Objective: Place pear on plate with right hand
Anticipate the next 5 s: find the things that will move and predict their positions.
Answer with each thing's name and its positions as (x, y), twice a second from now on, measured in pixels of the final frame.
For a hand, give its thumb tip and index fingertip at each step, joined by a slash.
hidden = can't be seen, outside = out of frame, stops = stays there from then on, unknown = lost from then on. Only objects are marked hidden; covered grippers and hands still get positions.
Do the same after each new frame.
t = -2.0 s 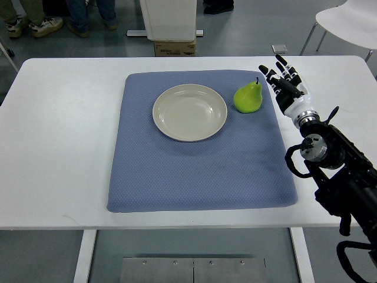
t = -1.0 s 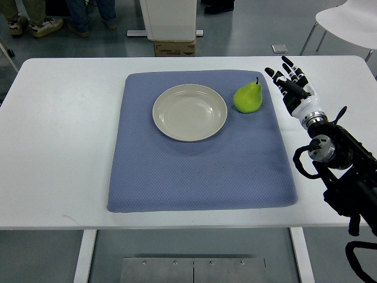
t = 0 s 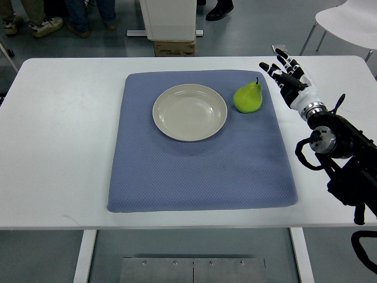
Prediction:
black and white robot hand: (261, 64)/(277, 50) (255, 71)/(272, 55) (248, 79)/(266, 59) (244, 87)/(263, 63) (242, 95)/(261, 70) (241, 99)/(260, 73) (241, 98)/(260, 72) (238, 99)/(257, 74) (236, 99)/(254, 74) (236, 105)/(252, 80) (236, 110)/(253, 85)

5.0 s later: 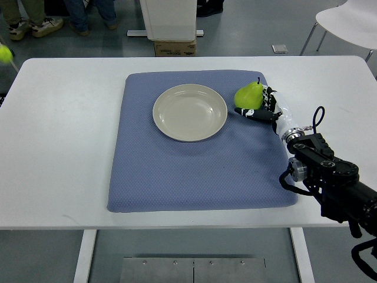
green pear: (249, 98) (248, 96) (241, 78) (219, 60) (193, 73) (186, 96) (189, 107) (194, 109) stops
black and white robot hand: (236, 110)/(253, 85) (239, 103)/(252, 84) (233, 84)/(246, 66) (213, 67)/(225, 46) (189, 82)/(199, 59) (182, 105)/(188, 81) (185, 115)/(190, 91) (189, 118)/(194, 94) (190, 119)/(195, 90) (188, 113)/(194, 80) (201, 95)/(209, 62)

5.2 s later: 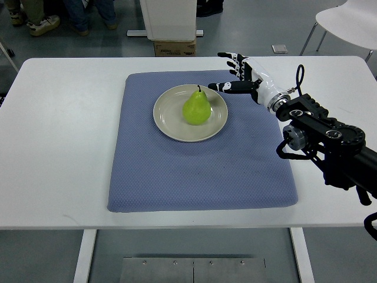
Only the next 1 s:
black and white robot hand: (209, 86)/(219, 54) (232, 66)/(247, 44) (243, 57)/(259, 42)

